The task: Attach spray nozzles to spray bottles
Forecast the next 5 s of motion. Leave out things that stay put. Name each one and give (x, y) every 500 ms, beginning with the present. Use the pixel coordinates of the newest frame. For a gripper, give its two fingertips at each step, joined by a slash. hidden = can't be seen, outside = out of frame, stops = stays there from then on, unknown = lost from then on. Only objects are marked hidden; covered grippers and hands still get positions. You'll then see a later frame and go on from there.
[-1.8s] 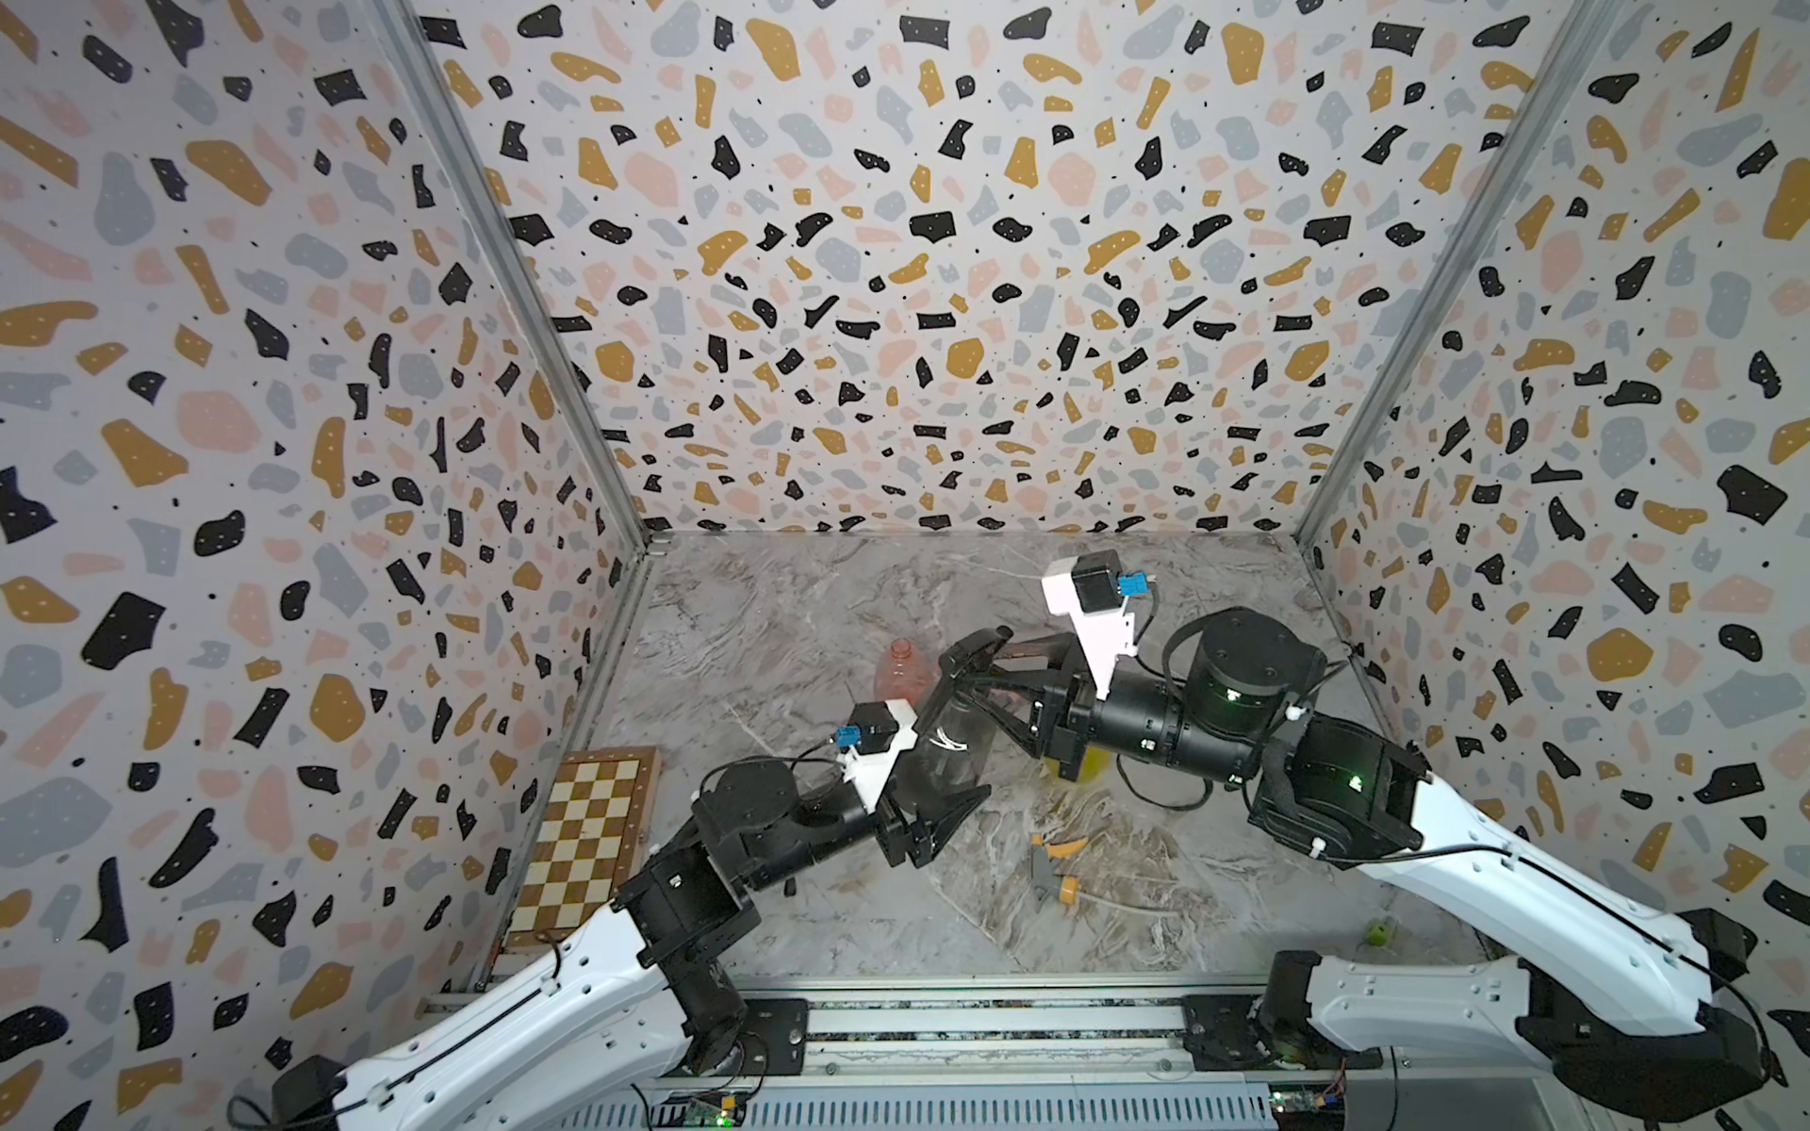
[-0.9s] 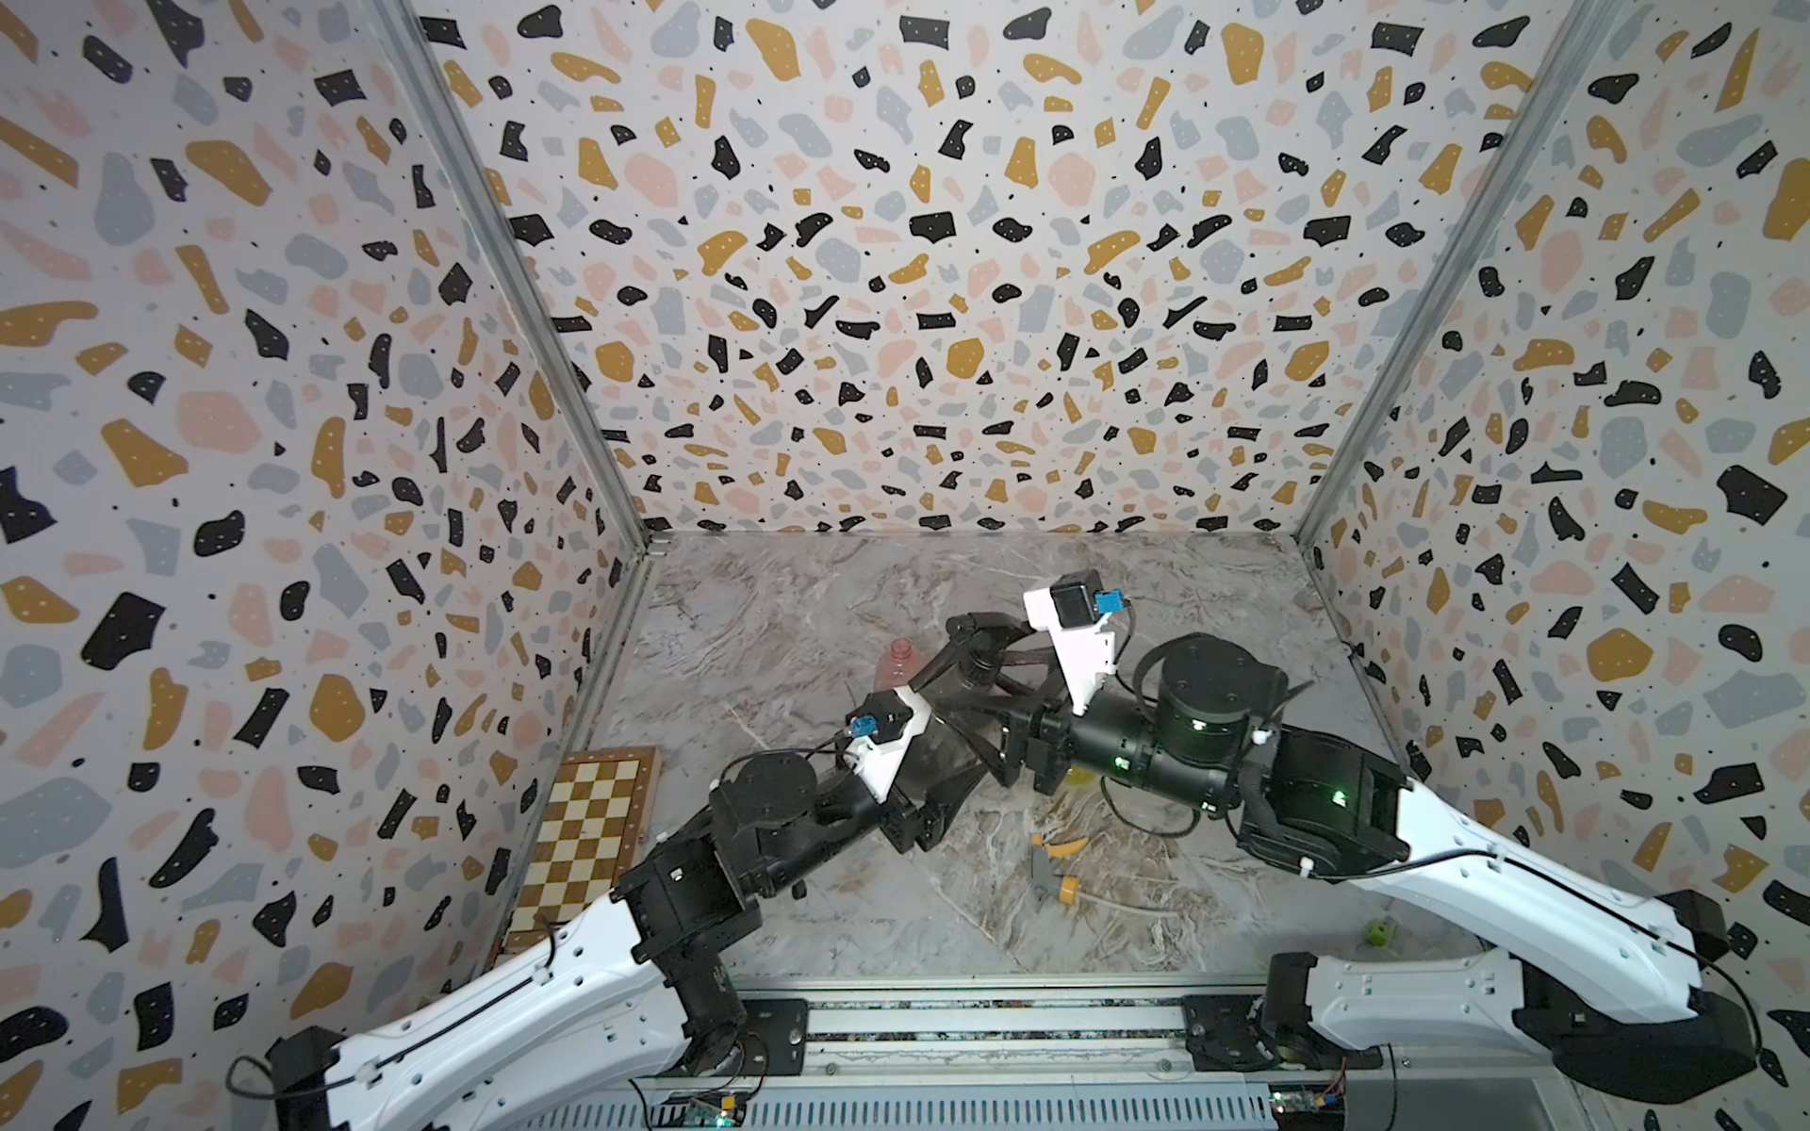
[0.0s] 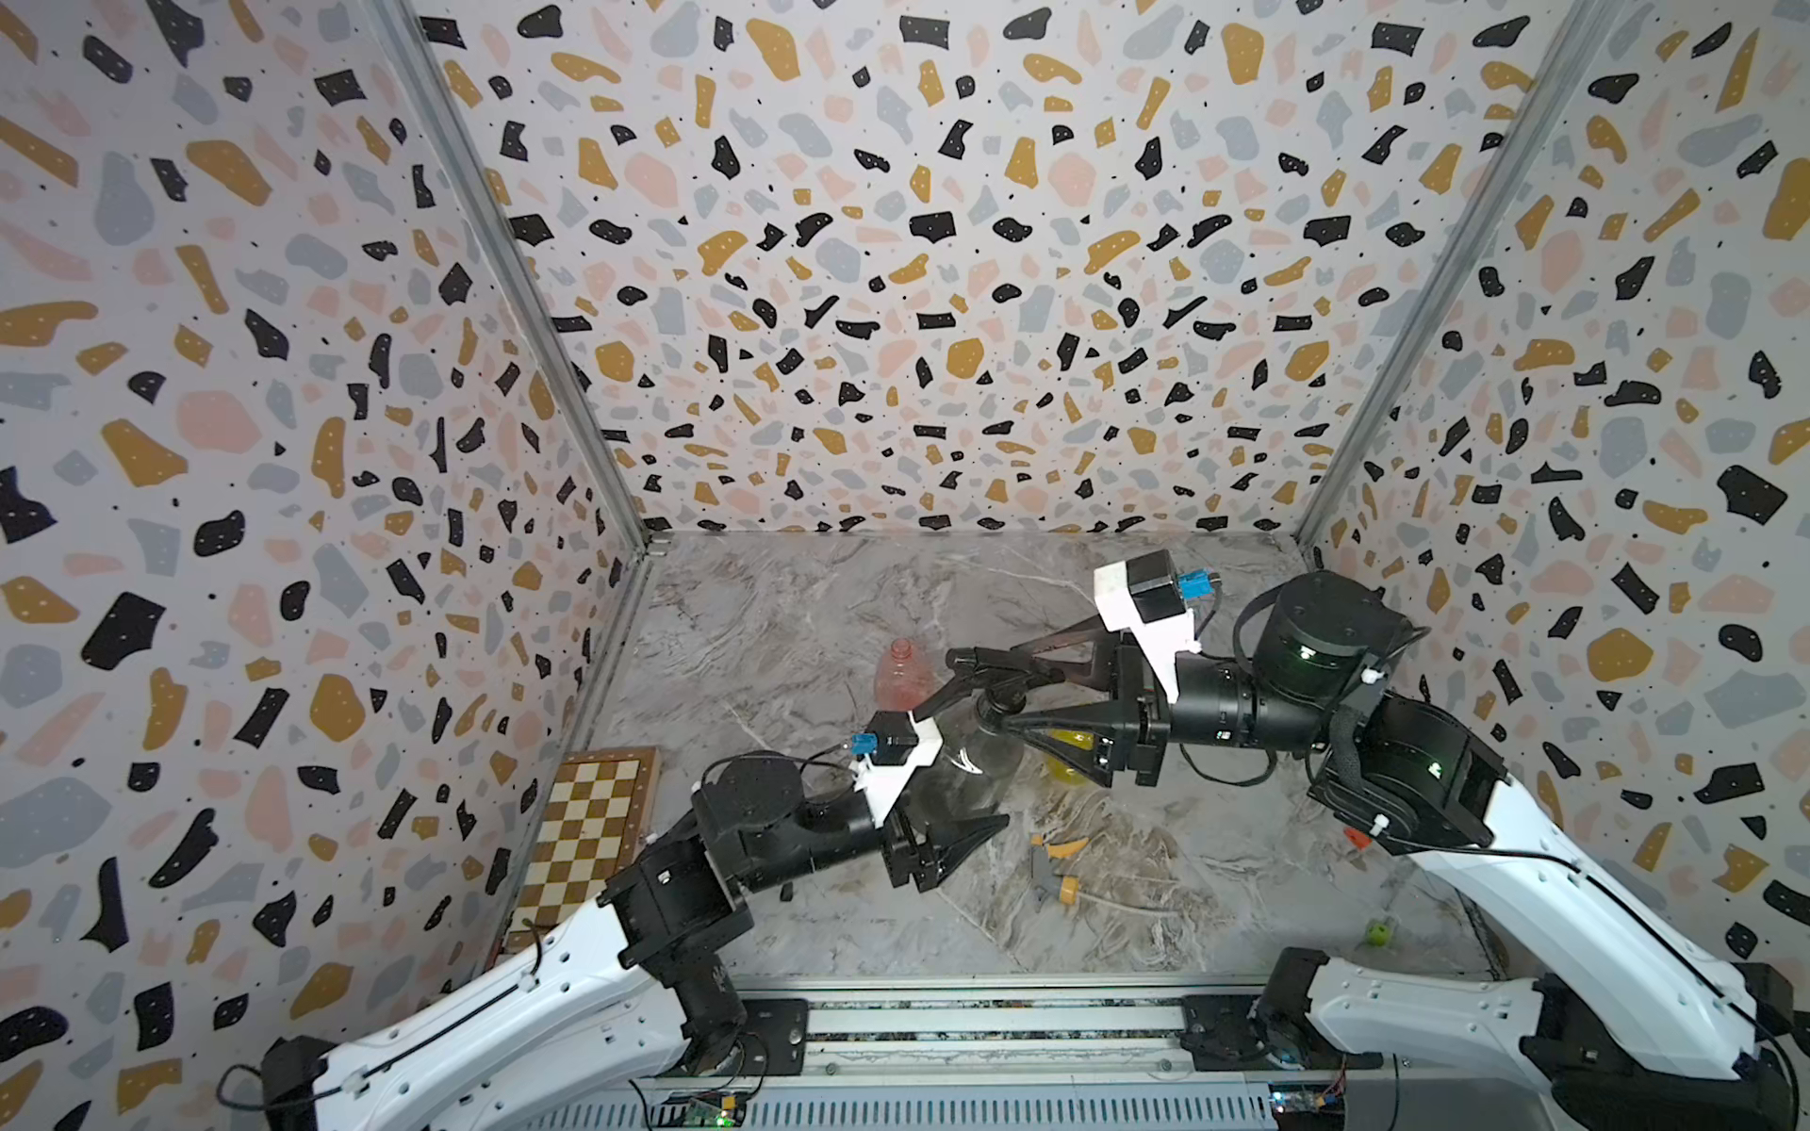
smoky gray bottle: (970, 763) (970, 766) (962, 749) (949, 726) (956, 732) (966, 753) (956, 742) (943, 725) (948, 746) stops
black spray nozzle: (987, 676) (990, 679) (979, 646) (985, 614) (1008, 626) (1020, 655) (1002, 638) (981, 612) (987, 634) stops
robot's left gripper: (972, 747)/(1005, 820) (973, 748)/(1006, 820) (961, 734)/(1001, 800) (926, 705)/(980, 754) (940, 708)/(992, 762) (961, 729)/(1000, 799) (952, 717)/(993, 780) (953, 714)/(990, 775) (963, 727)/(993, 795) stops
robot's right gripper: (1004, 723)/(1010, 659) (992, 721)/(993, 685) (979, 706)/(984, 677) (952, 648)/(973, 639) (1009, 700)/(1039, 649) (1047, 699)/(1064, 627) (1000, 769)/(1005, 690) (1016, 746)/(1026, 674) (994, 726)/(999, 669) (964, 716)/(969, 667) (963, 699)/(966, 668)

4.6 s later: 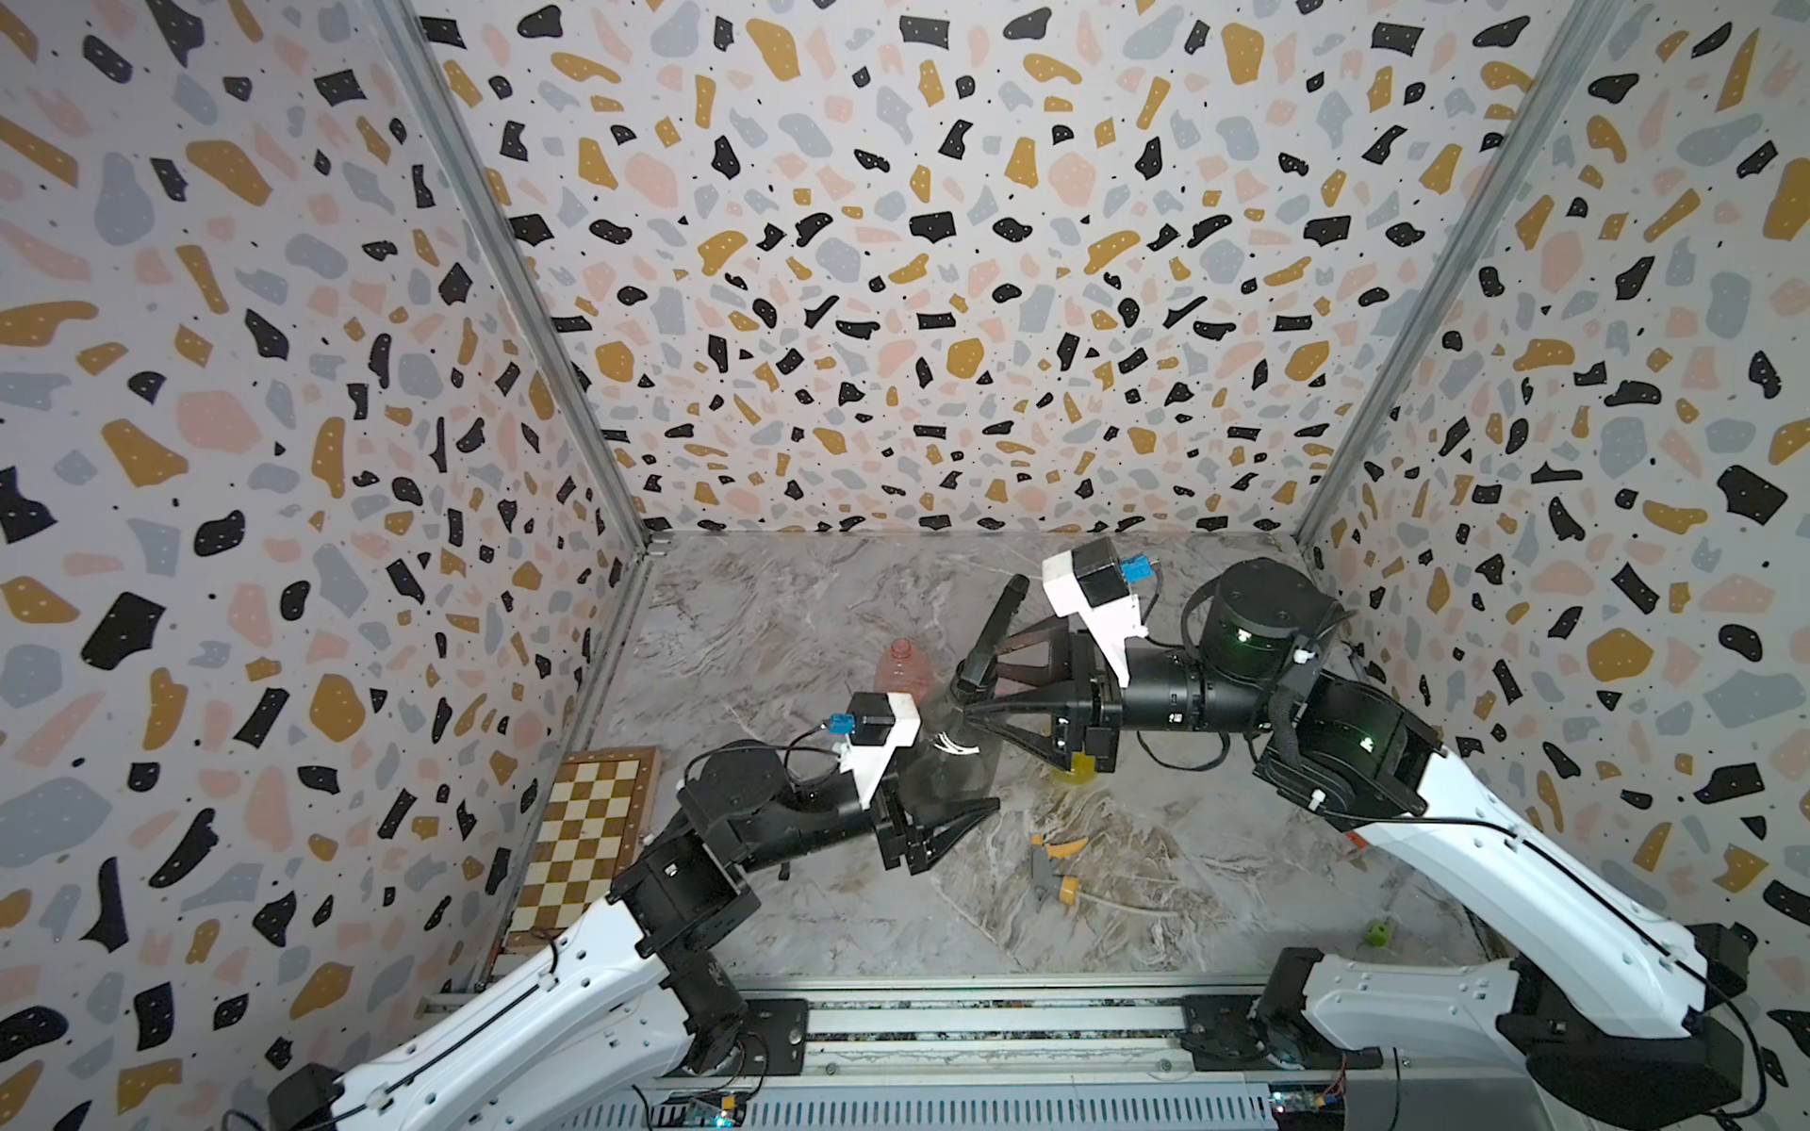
robot's left gripper: (968, 733)/(996, 803) (967, 732)/(997, 800) (932, 705)/(978, 757) (945, 713)/(987, 771) (968, 737)/(997, 807) (970, 737)/(998, 805) (940, 709)/(984, 761) (965, 729)/(999, 793) (981, 747)/(1003, 820) (978, 744)/(1001, 815) (953, 708)/(991, 769)
robot's right gripper: (966, 712)/(970, 662) (960, 697)/(963, 667) (929, 654)/(949, 638) (960, 689)/(984, 641) (965, 721)/(970, 671) (960, 703)/(965, 673) (928, 652)/(951, 638) (977, 706)/(998, 656) (982, 726)/(989, 683) (975, 709)/(980, 681) (943, 677)/(957, 658)

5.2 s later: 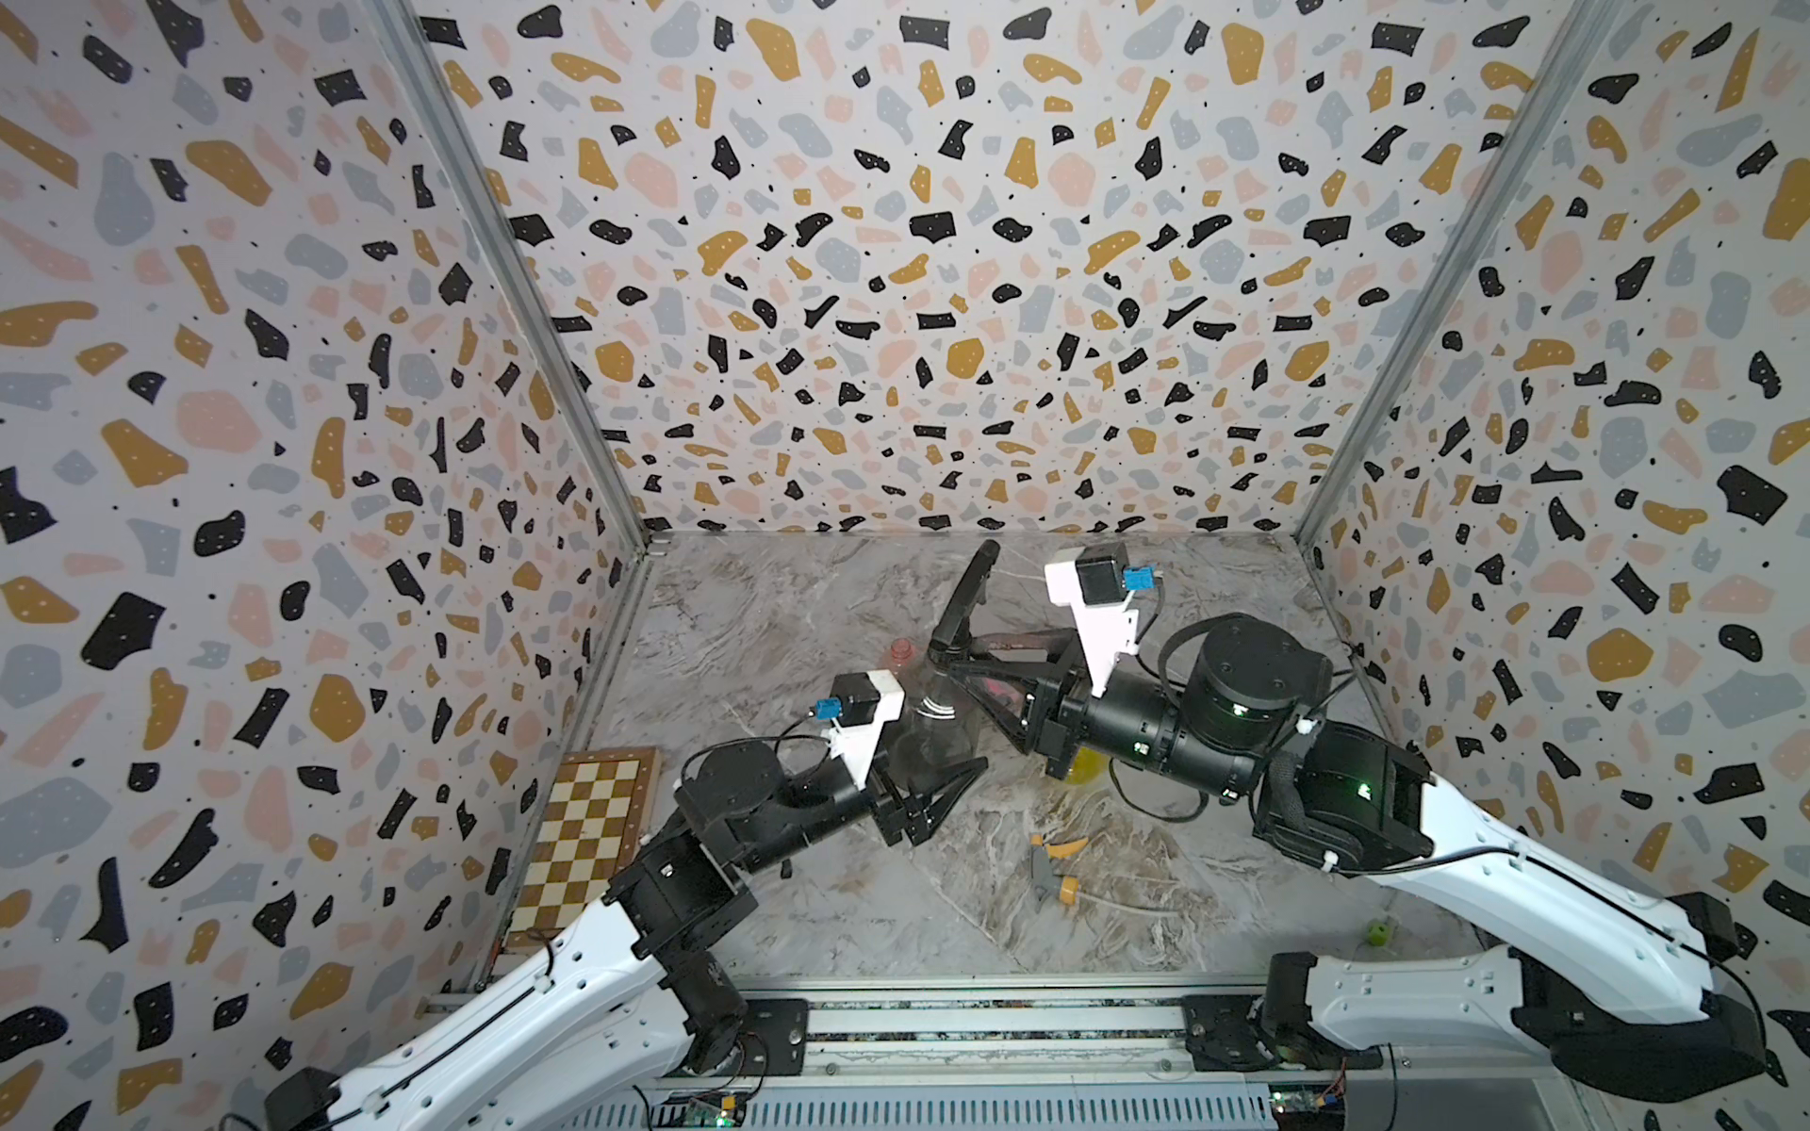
smoky gray bottle: (931, 727) (961, 762) (977, 788) (971, 767) (965, 744) (981, 729) (1009, 674) (1037, 627) stops
black spray nozzle: (961, 605) (1004, 655) (1027, 688) (1014, 675) (1000, 649) (1007, 640) (1034, 598) (1059, 565) stops
robot's left gripper: (946, 705)/(987, 764) (974, 745)/(999, 817) (994, 772)/(1007, 849) (980, 748)/(1005, 820) (956, 722)/(1001, 796) (898, 695)/(958, 755) (853, 699)/(918, 744) stops
robot's right gripper: (948, 673)/(965, 652) (1019, 714)/(1040, 647) (998, 709)/(1012, 639) (1000, 681)/(1003, 664) (982, 644)/(988, 633) (981, 651)/(988, 643) (1033, 567)/(1043, 564) (1050, 545)/(1059, 544) (1028, 550)/(1056, 543) (1030, 534)/(1070, 526) (1048, 651)/(1091, 642)

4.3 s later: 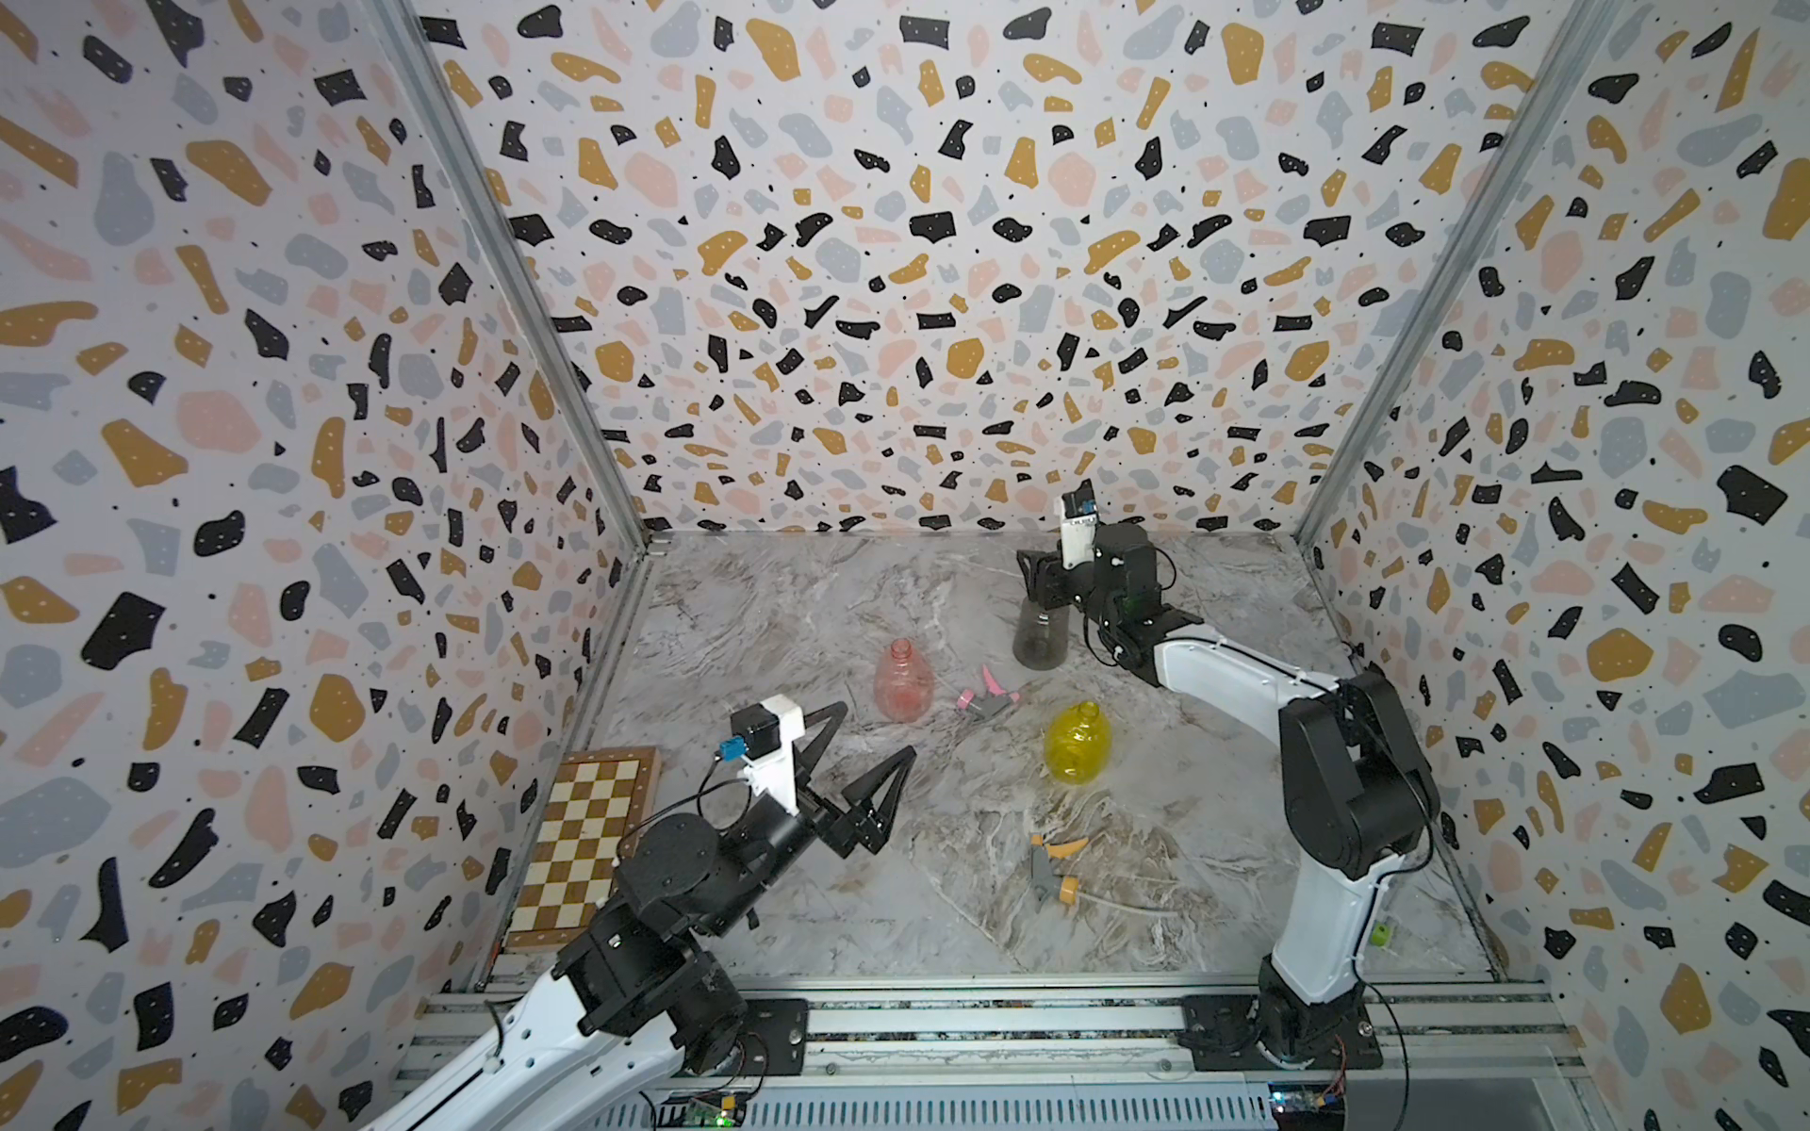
yellow bottle: (1077, 744) (1073, 750) (1069, 756) (1066, 761) (1062, 763) (1057, 769) (1040, 758) (1025, 770) (1017, 805) (993, 810) (969, 805)
robot's left gripper: (849, 708)/(914, 751) (848, 709)/(911, 746) (853, 715)/(916, 749) (862, 718)/(925, 750) (867, 718)/(929, 748) (868, 718)/(930, 748) (915, 745)/(968, 790) (977, 791)/(1005, 858) (963, 781)/(991, 857) (982, 804)/(998, 885) (986, 812)/(997, 882)
robot's right gripper: (1020, 552)/(1058, 543) (1054, 552)/(1097, 546) (1054, 711)/(1089, 703) (1056, 717)/(1093, 707) (1062, 741)/(1089, 733) (1065, 728)/(1082, 723) (1046, 715)/(1062, 706) (1041, 742)/(1050, 726) (1039, 764)/(1043, 745) (1012, 769)/(1012, 748) (1002, 764)/(1001, 743)

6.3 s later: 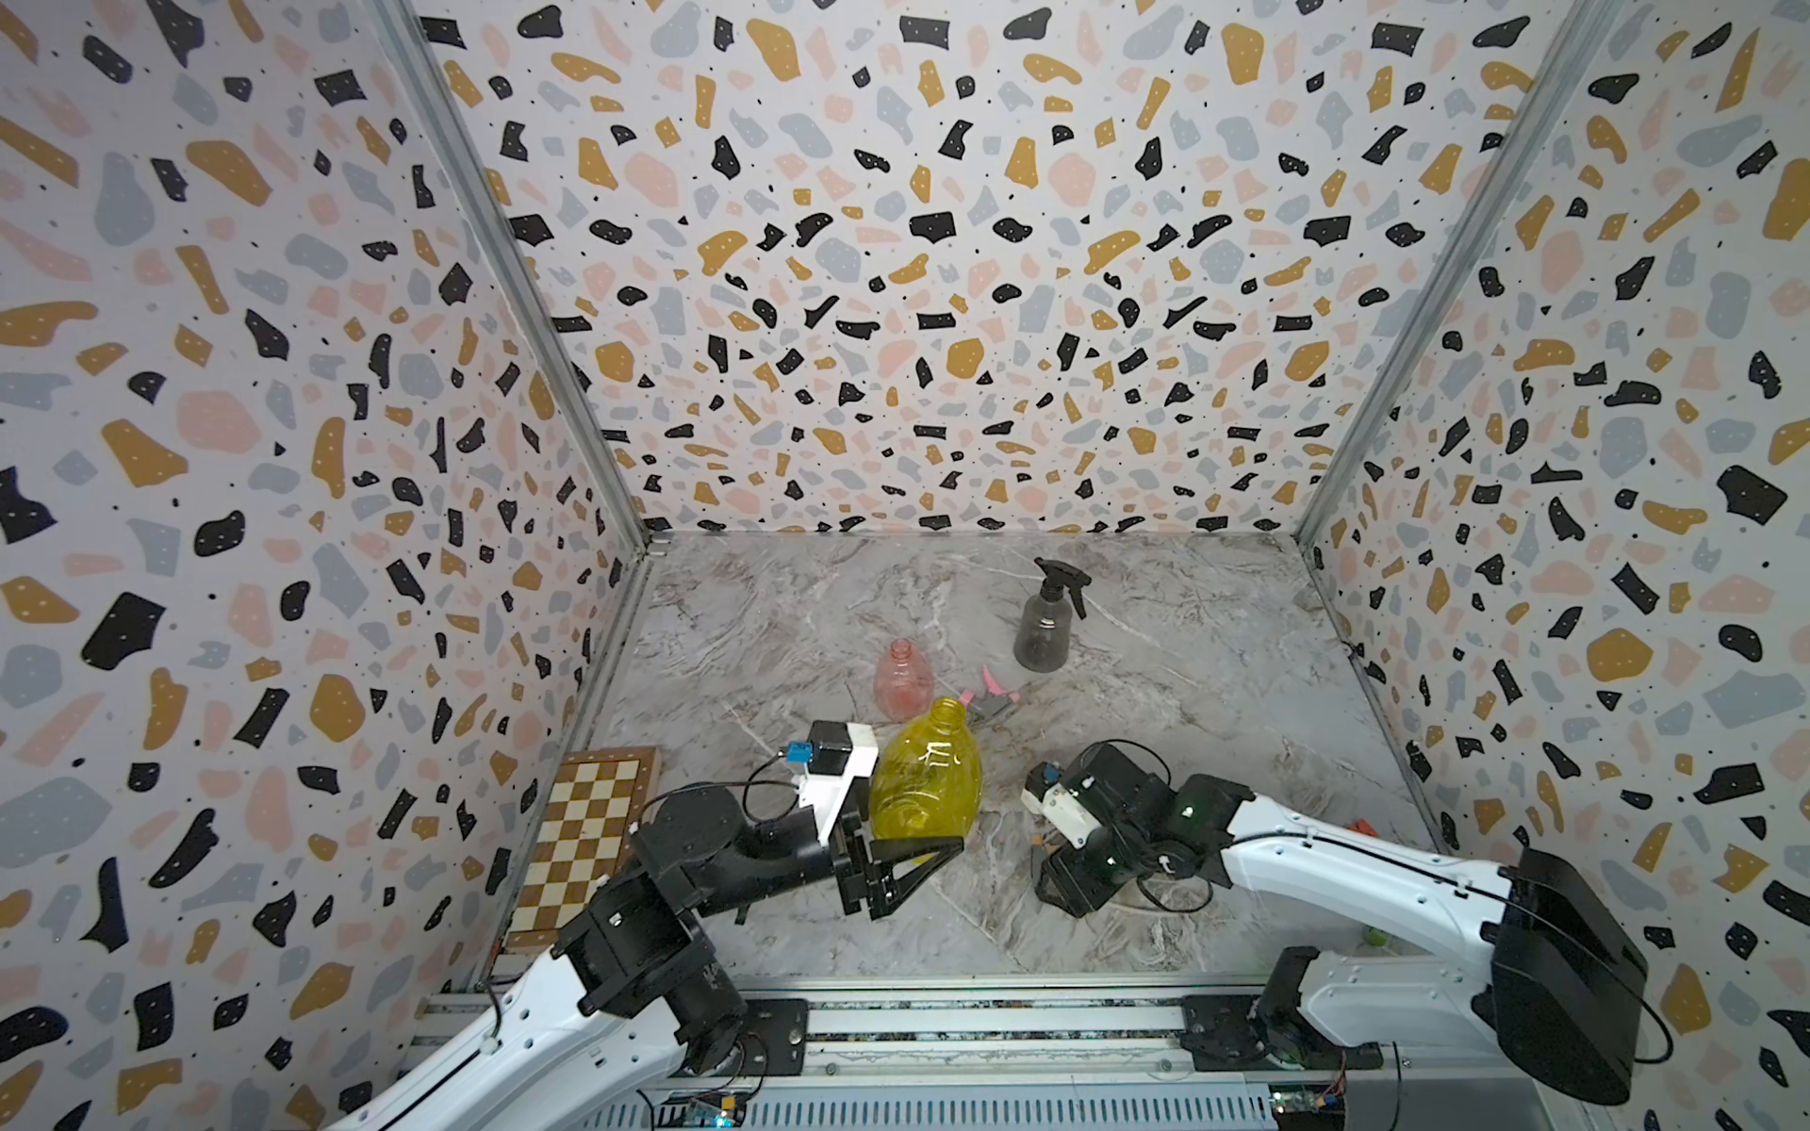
yellow bottle: (925, 778) (909, 774) (894, 772) (885, 774) (884, 771) (880, 767) (877, 763) (881, 762) (905, 757) (945, 768) (975, 783)
gray and orange spray nozzle: (1058, 868) hidden hidden hidden (1015, 871) hidden hidden hidden (1045, 759) (1083, 640) (1099, 569)
robot's left gripper: (937, 776)/(962, 840) (915, 767)/(943, 833) (908, 764)/(937, 831) (902, 764)/(931, 832) (899, 761)/(930, 826) (892, 757)/(926, 819) (890, 755)/(924, 816) (890, 755)/(925, 815) (912, 750)/(947, 806) (962, 761)/(986, 826) (988, 776)/(1005, 847)
robot's right gripper: (1040, 894)/(1070, 868) (1042, 906)/(1066, 882) (1038, 904)/(1063, 876) (1024, 915)/(1046, 891) (981, 864)/(1011, 838) (1006, 893)/(1029, 861) (1005, 904)/(1025, 873) (1000, 892)/(1013, 874) (1019, 755)/(1033, 742) (1090, 628)/(1099, 608) (1096, 600)/(1097, 572)

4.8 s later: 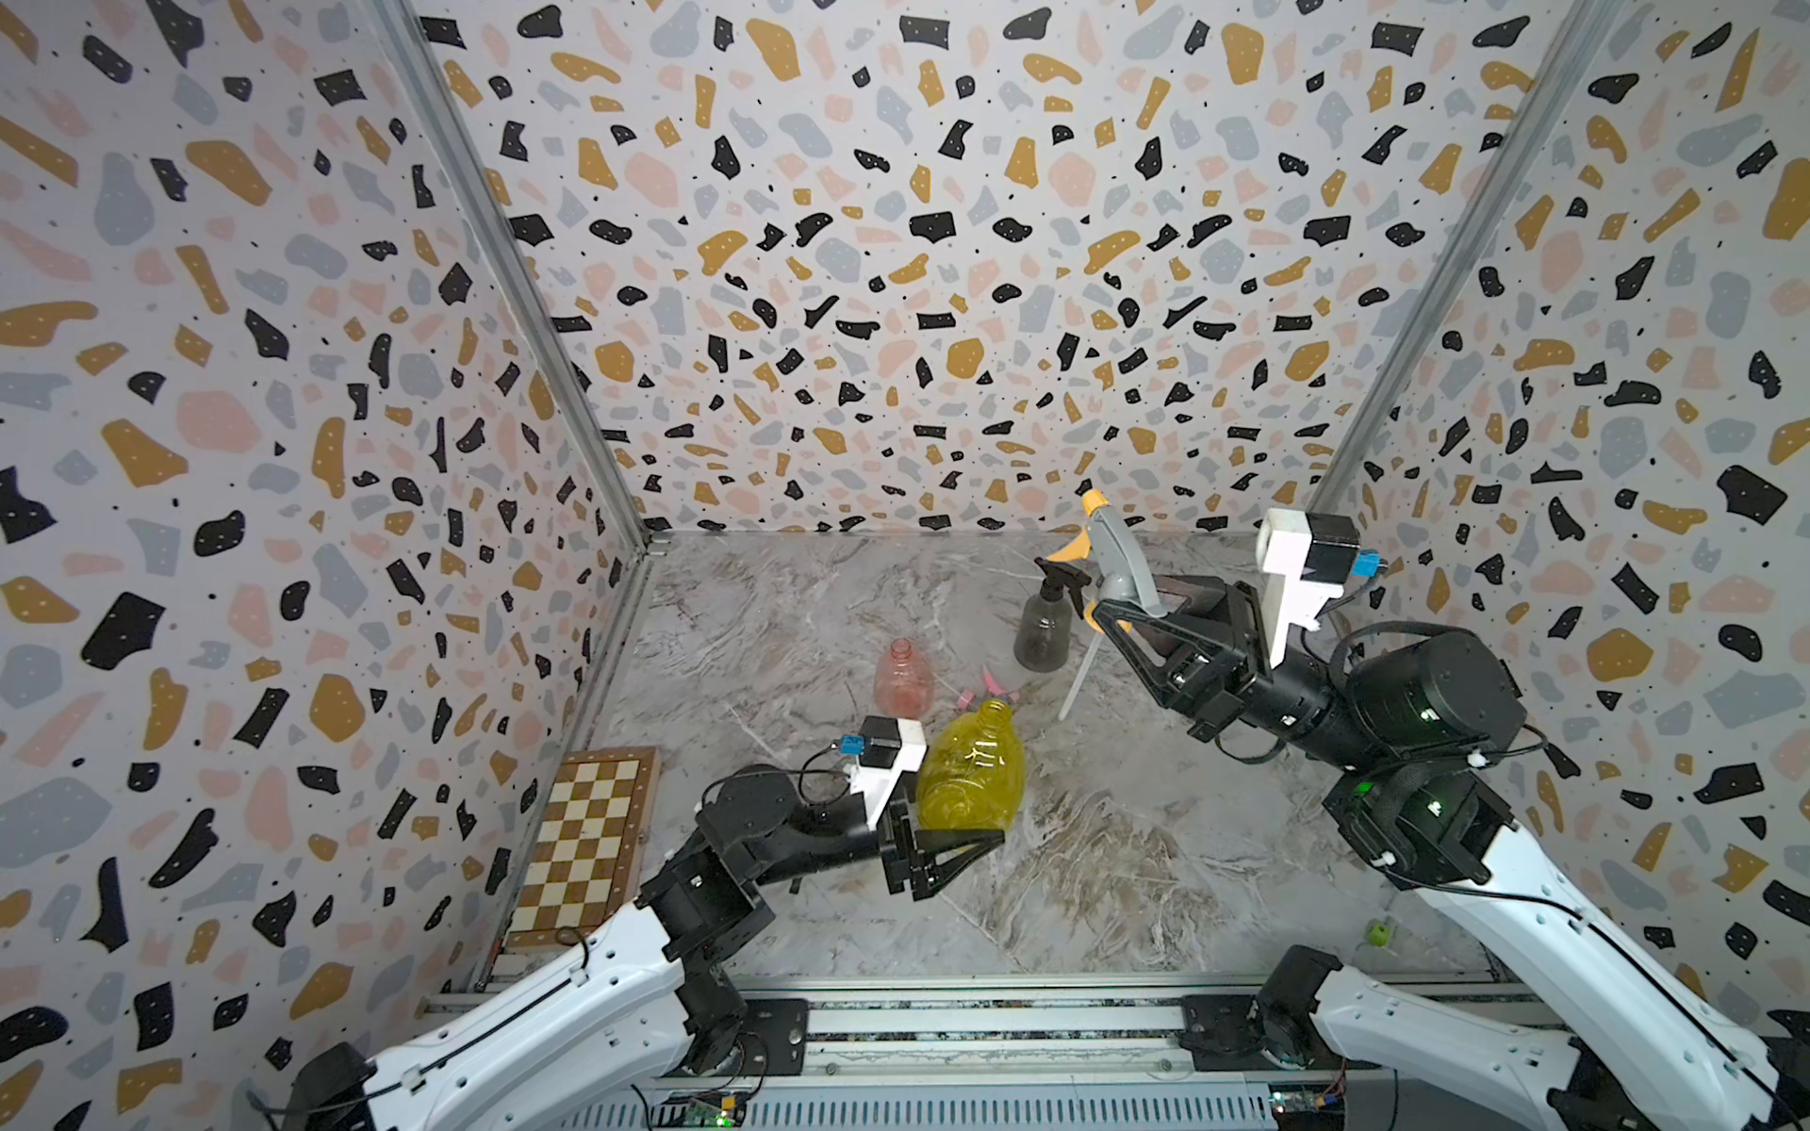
yellow bottle: (970, 775) (981, 795) (981, 806) (975, 800) (971, 799) (970, 800) (961, 797) (961, 803) (966, 825) stops
gray and orange spray nozzle: (1106, 568) (1089, 571) (1052, 594) (1014, 650) (997, 676) (995, 681) (998, 687) (1007, 701) (1015, 734) (1027, 745) (1035, 744)
robot's left gripper: (982, 769)/(1001, 837) (994, 783)/(1009, 857) (996, 789)/(1009, 867) (990, 779)/(1003, 859) (990, 776)/(1003, 857) (990, 777)/(1003, 858) (984, 773)/(998, 856) (982, 776)/(996, 861) (990, 800)/(994, 891) (994, 803)/(996, 894) (992, 784)/(1002, 871)
robot's right gripper: (1099, 602)/(1102, 577) (1076, 610)/(1073, 580) (1042, 635)/(1038, 603) (999, 699)/(996, 671) (990, 722)/(986, 693) (985, 727)/(981, 698) (988, 752)/(983, 711) (1005, 787)/(1000, 710) (1050, 771)/(1041, 666) (1039, 813)/(1012, 706) (1052, 893)/(1010, 777)

